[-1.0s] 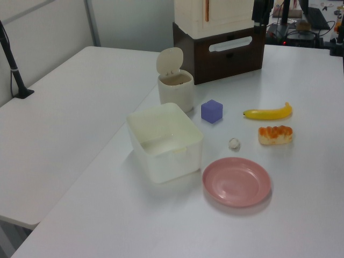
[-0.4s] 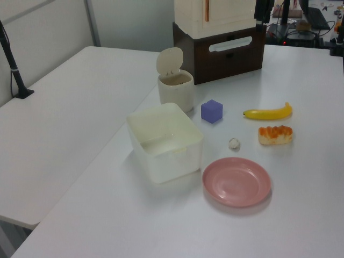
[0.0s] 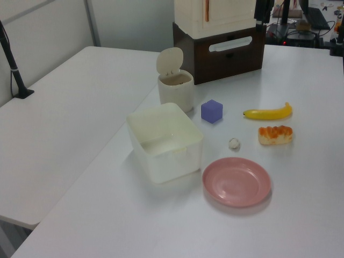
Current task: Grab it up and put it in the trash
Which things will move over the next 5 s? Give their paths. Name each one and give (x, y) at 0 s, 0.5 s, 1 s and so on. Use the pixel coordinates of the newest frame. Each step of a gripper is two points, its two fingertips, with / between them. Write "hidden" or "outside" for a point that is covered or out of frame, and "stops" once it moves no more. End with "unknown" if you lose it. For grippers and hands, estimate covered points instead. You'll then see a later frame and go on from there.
gripper: (265, 23)/(259, 31) (265, 23)/(258, 32) (265, 25)/(258, 34) (264, 25)/(258, 34) (264, 29)/(258, 38) (250, 64)/(243, 77) (249, 104)/(243, 121) (237, 113)/(228, 130) (238, 128)/(229, 145) (239, 135)/(232, 151) (235, 140)/(234, 144)

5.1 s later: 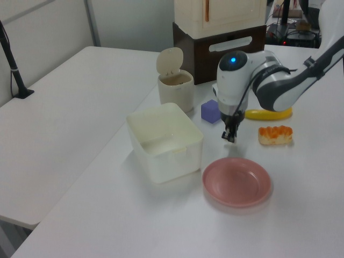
crumpled white paper ball: (230, 139) (209, 89) (194, 67) (178, 67) (175, 73) hidden hidden hidden hidden hidden hidden
gripper: (234, 138)/(232, 141) (212, 86)/(209, 89) (198, 64)/(194, 65) (180, 70)/(176, 71) (181, 71)/(171, 73) (187, 65)/(167, 71) (209, 63)/(194, 75) (242, 40)/(233, 52) (262, 19)/(252, 28) (264, 16)/(255, 22) unknown

